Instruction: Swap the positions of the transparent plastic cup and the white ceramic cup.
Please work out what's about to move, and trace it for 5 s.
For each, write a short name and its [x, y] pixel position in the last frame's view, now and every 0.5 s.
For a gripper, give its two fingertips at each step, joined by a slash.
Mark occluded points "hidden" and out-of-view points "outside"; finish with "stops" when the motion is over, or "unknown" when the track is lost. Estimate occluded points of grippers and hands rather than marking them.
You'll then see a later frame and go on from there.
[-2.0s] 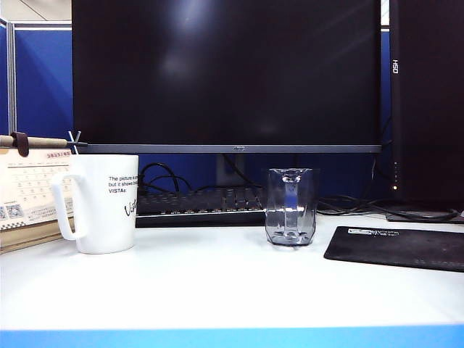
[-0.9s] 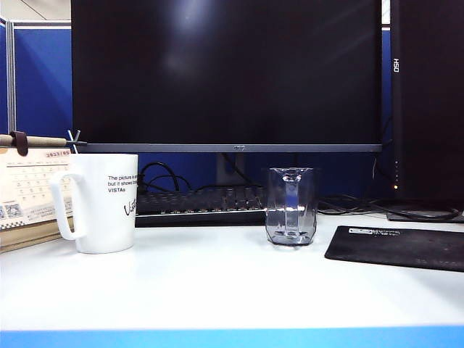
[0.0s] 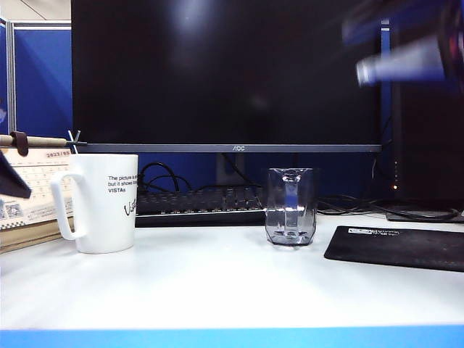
white ceramic cup: [100, 203] [100, 203] [100, 203] [100, 203] [100, 203] [100, 203] [101, 201] [104, 195] [113, 195] [159, 198] [197, 199]
robot's left gripper: [7, 205]/[32, 196] outside/[11, 213] [3, 199]/[47, 186] [25, 211]/[68, 199] [47, 217]/[89, 207] [56, 200]/[97, 190] [62, 208]/[100, 198] [83, 200]/[90, 198] [87, 199]/[92, 197] [134, 199]/[139, 198] [170, 192]/[174, 190]
robot's right gripper: [349, 34]/[365, 73] [332, 152]/[352, 179] [323, 149]/[341, 177] [321, 144]/[340, 173] stops

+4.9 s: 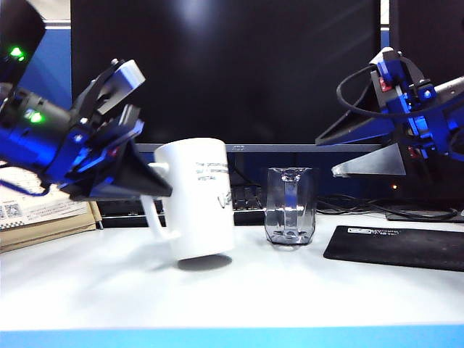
white ceramic cup: [191, 199] [223, 200] [236, 201] [239, 201] [241, 201] [248, 204] [258, 207] [262, 207] [262, 207] [260, 208] [257, 208]
robot's left gripper: [167, 194]/[172, 192] [195, 189]/[200, 187] [206, 189]/[212, 187] [212, 191]/[217, 188] [213, 194]/[218, 192] [212, 200]/[217, 197] [228, 203]/[234, 200] [227, 204]/[233, 202] [227, 207]/[233, 205] [227, 208]/[233, 206] [224, 216]/[230, 214]
robot's right gripper: [321, 143]/[339, 172] [326, 124]/[345, 152] [324, 154]/[344, 181] [310, 163]/[328, 190] [291, 163]/[308, 190] [280, 160]/[297, 186] [291, 180]/[302, 193] [290, 188]/[293, 192] [277, 178]/[289, 194] [271, 173]/[284, 193] [268, 180]/[282, 197]

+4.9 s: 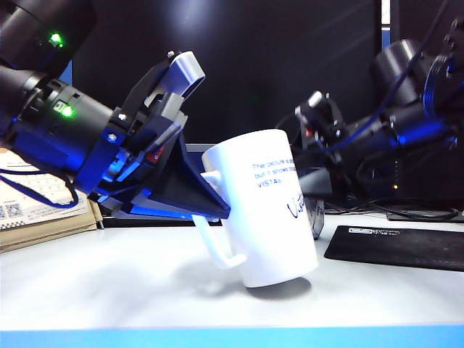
transparent plastic cup: [297, 204] [291, 203] [276, 198] [260, 195] [241, 199] [235, 198] [223, 187] [206, 175] [177, 155] [146, 153] [134, 165]
robot's left gripper: [224, 216]/[230, 214] [224, 217]/[229, 215] [223, 220]/[228, 218] [222, 220]/[228, 218] [222, 221]/[228, 219] [222, 221]/[228, 219] [222, 221]/[227, 219] [222, 221]/[227, 219] [222, 221]/[227, 219] [221, 222]/[226, 221] [220, 225]/[225, 224]
robot's right gripper: [267, 175]/[282, 193] [261, 186]/[274, 202] [259, 167]/[261, 170] [244, 172]/[246, 174] [216, 166]/[217, 168] [214, 162]/[215, 165] [200, 143]/[201, 145] [172, 130]/[173, 133] [150, 92]/[151, 95] [118, 98]/[120, 100] [85, 107]/[86, 109]

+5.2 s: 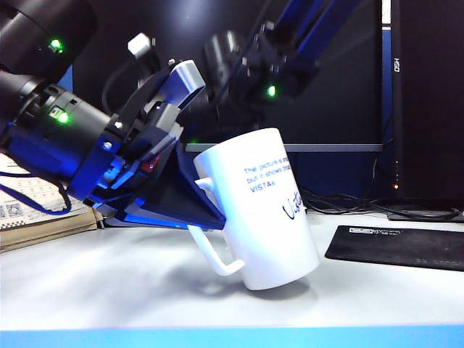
white ceramic cup: [254, 209] [254, 209] [253, 209] [253, 209] [253, 209] [253, 209] [250, 208] [243, 205] [252, 198] [260, 195] [263, 196]
transparent plastic cup: [131, 173] [136, 192] [130, 200] [129, 201] [126, 203] [121, 204] stops
robot's left gripper: [220, 226]/[225, 225] [219, 227]/[225, 226] [219, 229]/[224, 227] [219, 229]/[224, 227] [219, 229]/[224, 227] [219, 229]/[224, 228] [217, 222]/[223, 221] [200, 203]/[205, 202] [230, 204]/[235, 203] [236, 200]/[241, 200] [250, 195]/[255, 195]
robot's right gripper: [87, 128]/[88, 129] [109, 153]/[110, 154] [102, 169]/[103, 169] [102, 167]/[103, 168] [101, 201]/[108, 211] [104, 200]/[115, 216] [158, 169]/[168, 185] [231, 76]/[240, 92] [245, 2]/[254, 21] outside outside

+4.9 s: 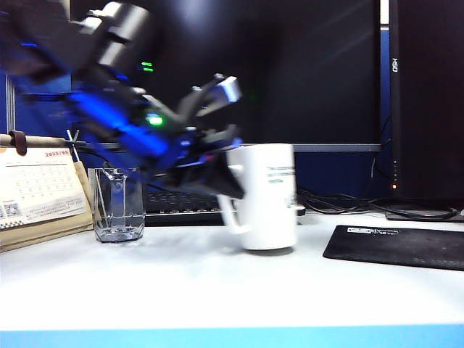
white ceramic cup: [261, 196] [271, 192] [281, 195] [281, 196] [284, 199] stops
robot's left gripper: [243, 195]/[248, 195] [255, 195]/[260, 195] [266, 181]/[270, 181] [269, 195]/[274, 195] [253, 202]/[288, 200] [223, 171]/[266, 168] [137, 12]/outside outside outside outside outside

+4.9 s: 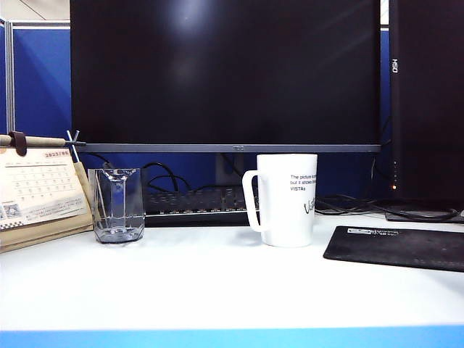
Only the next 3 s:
robot's right gripper: outside outside [444, 63]/[445, 64] [445, 81]/[445, 82] outside outside outside

